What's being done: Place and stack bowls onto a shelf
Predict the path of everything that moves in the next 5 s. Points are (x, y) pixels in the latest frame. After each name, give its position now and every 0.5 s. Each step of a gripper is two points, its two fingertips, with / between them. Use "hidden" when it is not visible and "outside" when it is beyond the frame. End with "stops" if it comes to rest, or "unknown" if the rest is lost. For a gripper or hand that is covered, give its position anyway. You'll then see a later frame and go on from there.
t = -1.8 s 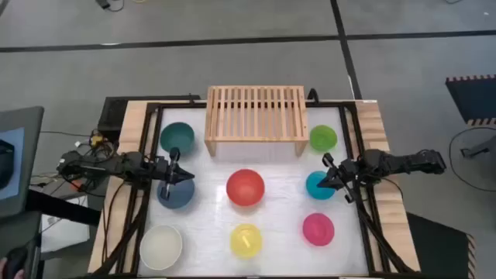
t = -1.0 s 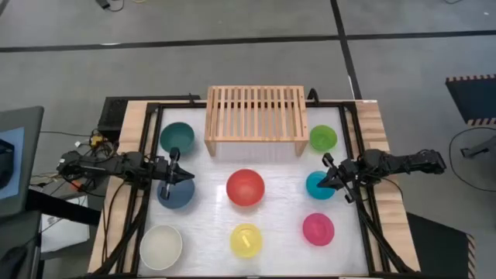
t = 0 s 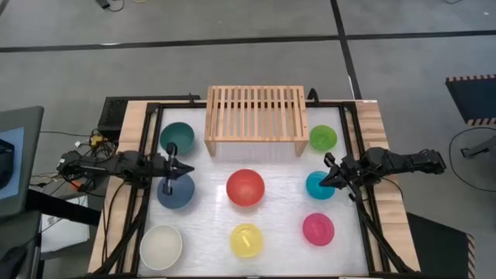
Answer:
lime green bowl: (323, 139) (323, 139) (323, 139) (323, 139) (323, 139) (323, 139) (323, 139) (323, 136) (324, 123) (325, 109) (307, 107)
robot's left gripper: (195, 170)/(195, 170) (193, 176)/(193, 176) (197, 159)/(197, 159) (197, 153)/(198, 156) (191, 138)/(193, 142) (195, 144)/(196, 147) stops
robot's right gripper: (320, 185)/(320, 184) (314, 150)/(314, 149) (329, 125)/(335, 123) (333, 129)/(341, 128) (336, 129)/(343, 127) (333, 132)/(340, 131) (331, 136)/(336, 135) (332, 140)/(336, 139) (334, 133)/(334, 133) (339, 100)/(340, 100) (311, 100)/(311, 100)

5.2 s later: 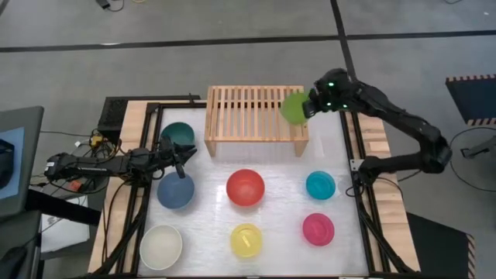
lime green bowl: (295, 109) (291, 112) (287, 116) stops
yellow bowl: (246, 240) (246, 240) (246, 240) (246, 240) (246, 240) (246, 240) (246, 241) (246, 241) (243, 242) (264, 224) (275, 150)
robot's left gripper: (196, 147)/(197, 150) (196, 147)/(197, 150) (196, 149)/(198, 152) (208, 160)/(208, 164) (242, 180)/(242, 184) (258, 206)/(257, 211) (250, 224)/(247, 230) (252, 222)/(249, 228) (251, 227)/(251, 227) (271, 215)/(271, 216) (280, 112)/(280, 112)
robot's right gripper: (304, 104)/(304, 104) (298, 106)/(299, 106) (295, 101)/(301, 96) (309, 114)/(316, 108) (310, 159)/(315, 153) (322, 198)/(326, 191) (313, 204)/(317, 197) (312, 203)/(316, 197) (312, 203)/(316, 196) (313, 203)/(317, 196) (307, 200)/(311, 193)

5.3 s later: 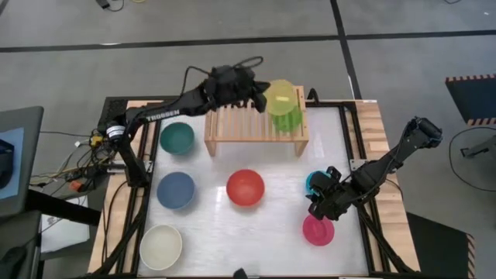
yellow bowl: (280, 98) (288, 105) (285, 108) (283, 111) stops
pink bowl: (319, 229) (319, 229) (319, 229) (319, 229) (319, 229) (319, 229) (320, 228) (321, 227) (308, 223) (285, 207) (278, 193)
robot's left gripper: (270, 85)/(270, 85) (280, 91)/(280, 91) (277, 94)/(277, 94) (271, 90)/(276, 97) (267, 93)/(273, 99) (274, 120)/(276, 129) (281, 187)/(280, 198) (276, 189)/(276, 200) (281, 190)/(281, 200) (282, 188)/(283, 199) (277, 174)/(279, 182)
robot's right gripper: (306, 196)/(309, 189) (304, 190)/(308, 183) (305, 189)/(309, 182) (307, 189)/(311, 183) (306, 187)/(311, 181) (313, 184)/(318, 178) (325, 217)/(329, 211) (329, 218)/(333, 214) (317, 213)/(317, 212) (292, 194)/(292, 194) (290, 184)/(291, 183)

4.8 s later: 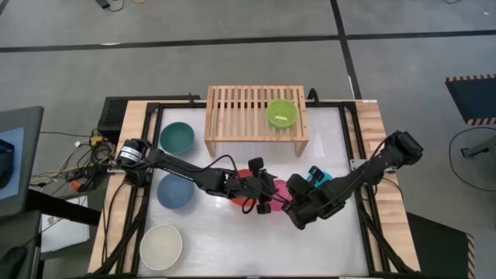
pink bowl: (279, 195) (278, 191) (282, 177) (286, 138) (283, 106) (282, 110) stops
robot's left gripper: (278, 177)/(280, 187) (278, 175)/(278, 175) (283, 167)/(283, 167) (285, 111)/(285, 111) (276, 90)/(276, 90) (278, 97)/(278, 97) (276, 94)/(279, 99) (264, 111)/(266, 121) (274, 169)/(274, 178) (265, 174)/(267, 183) (264, 175)/(265, 184)
robot's right gripper: (289, 185)/(289, 185) (290, 185)/(291, 184) (296, 176)/(303, 166) (297, 194)/(304, 181) (291, 211)/(297, 199) (288, 216)/(294, 204) (291, 209)/(297, 197) (307, 189)/(315, 180) (311, 189)/(319, 180) (324, 177)/(333, 170) (321, 180)/(330, 173)

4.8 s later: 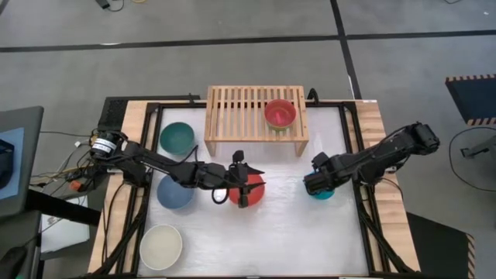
turquoise bowl: (320, 185) (317, 188) (314, 191) (300, 167) (287, 134) (281, 108) stops
red bowl: (245, 188) (245, 188) (245, 188) (245, 188) (245, 188) (245, 188) (245, 188) (245, 187) (244, 187) (239, 188) (237, 178)
robot's left gripper: (265, 174)/(266, 182) (264, 175)/(265, 184) (264, 172)/(265, 180) (253, 157)/(255, 166) (251, 156)/(252, 164) (245, 156)/(247, 164) (243, 157)/(245, 165) (231, 167)/(233, 174) (233, 166)/(235, 173) (236, 171)/(237, 174) (235, 163)/(235, 163)
robot's right gripper: (324, 177)/(334, 170) (329, 183)/(338, 177) (324, 186)/(326, 184) (312, 175)/(313, 175) (296, 117)/(296, 116) (289, 103)/(289, 102) (291, 99)/(296, 97) (302, 119)/(310, 113) (299, 137)/(306, 130) (300, 138)/(308, 131) (295, 153)/(302, 146)

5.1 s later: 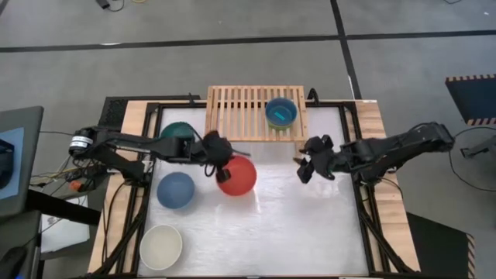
red bowl: (236, 175) (236, 125) (232, 100) stops
slate blue bowl: (176, 191) (176, 191) (176, 191) (176, 191) (176, 191) (176, 191) (176, 191) (176, 191) (176, 190) (182, 191) (195, 193)
robot's left gripper: (235, 157)/(235, 157) (228, 97)/(228, 97) (223, 89)/(223, 89) (221, 93)/(222, 94) (214, 83)/(219, 88) (200, 121)/(204, 127) (188, 156)/(191, 162) (180, 153)/(184, 159) stops
robot's right gripper: (293, 158)/(299, 151) (284, 166)/(289, 159) (281, 169)/(286, 162) (281, 169)/(286, 161) (281, 168)/(286, 161) (269, 180)/(273, 172) (222, 180)/(228, 173) (200, 176)/(207, 171) (191, 185)/(197, 180) (194, 188)/(199, 183) (201, 188)/(202, 188)

